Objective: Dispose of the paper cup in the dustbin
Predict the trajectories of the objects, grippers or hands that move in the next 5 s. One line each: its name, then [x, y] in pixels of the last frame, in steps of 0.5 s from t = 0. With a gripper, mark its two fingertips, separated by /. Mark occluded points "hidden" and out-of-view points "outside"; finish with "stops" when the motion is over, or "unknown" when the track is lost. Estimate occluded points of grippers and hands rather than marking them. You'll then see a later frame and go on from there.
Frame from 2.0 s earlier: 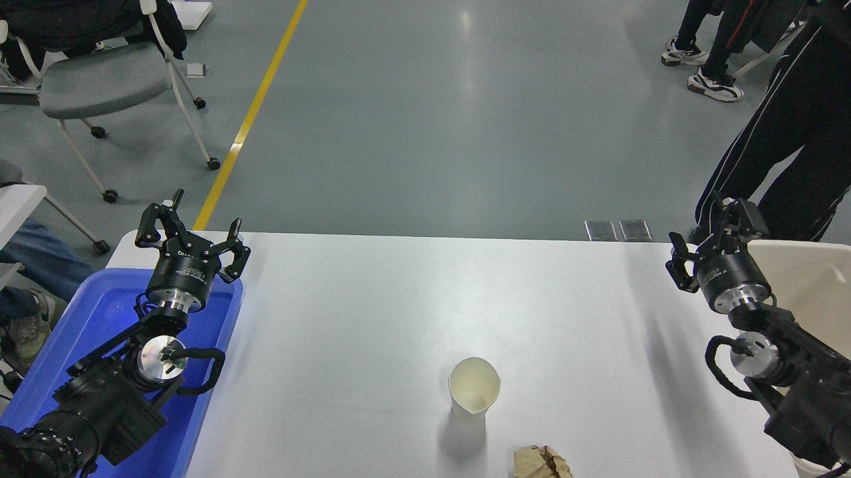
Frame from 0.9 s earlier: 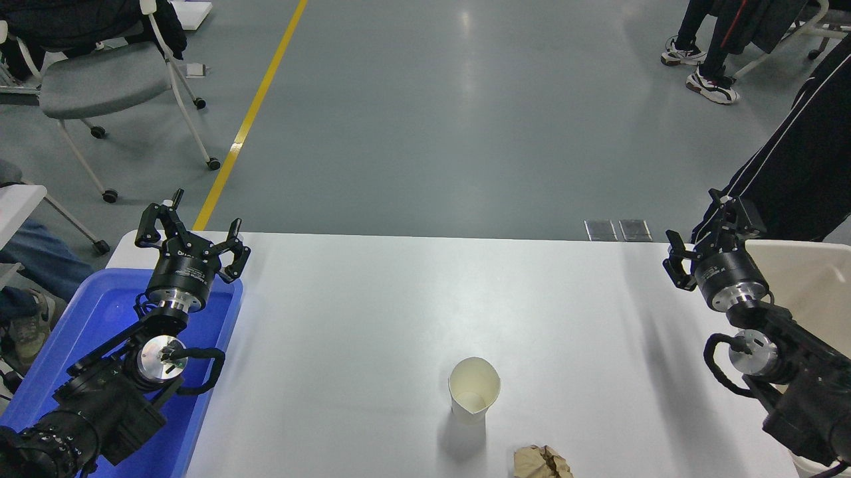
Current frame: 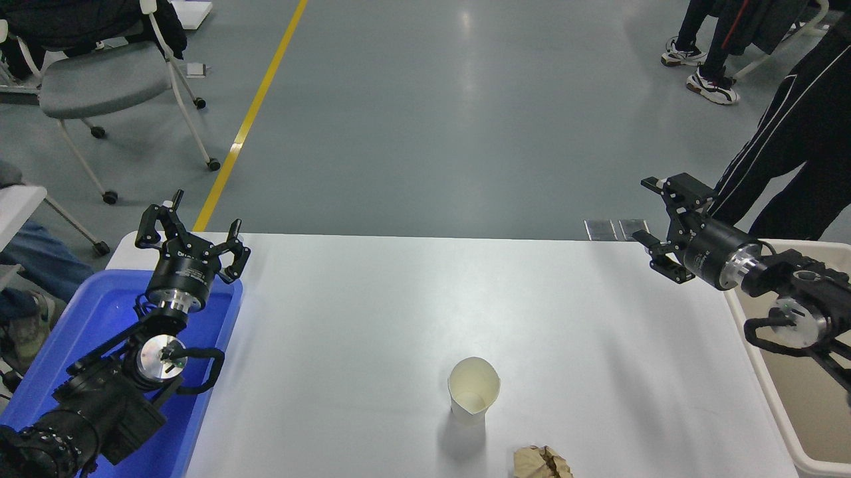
white paper cup: [473, 389] [473, 389] [473, 389] [473, 389] [473, 389] [473, 389] [477, 390] [479, 378] [497, 334] [518, 276] [549, 249]
robot's right gripper: [643, 176]/[634, 225] [576, 209]/[602, 240] [527, 273]/[568, 274] [495, 345]/[535, 326] [472, 389]/[511, 362] [471, 389]/[506, 364] [489, 382]/[492, 380] [484, 380]/[484, 380] [506, 324]/[506, 324] [527, 259]/[527, 259] [544, 233]/[544, 233]

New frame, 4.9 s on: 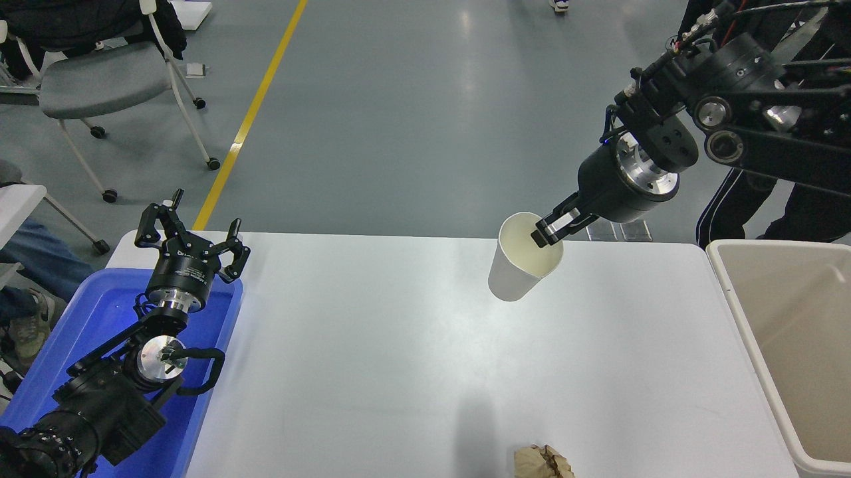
white paper cup: [524, 256] [612, 231] [710, 210] [808, 226] hidden hidden hidden hidden hidden hidden hidden
robot's right gripper: [532, 240]/[532, 240] [615, 219]/[615, 219] [727, 208]/[727, 208] outside outside outside outside outside outside outside/[848, 292] [795, 169]/[753, 217]

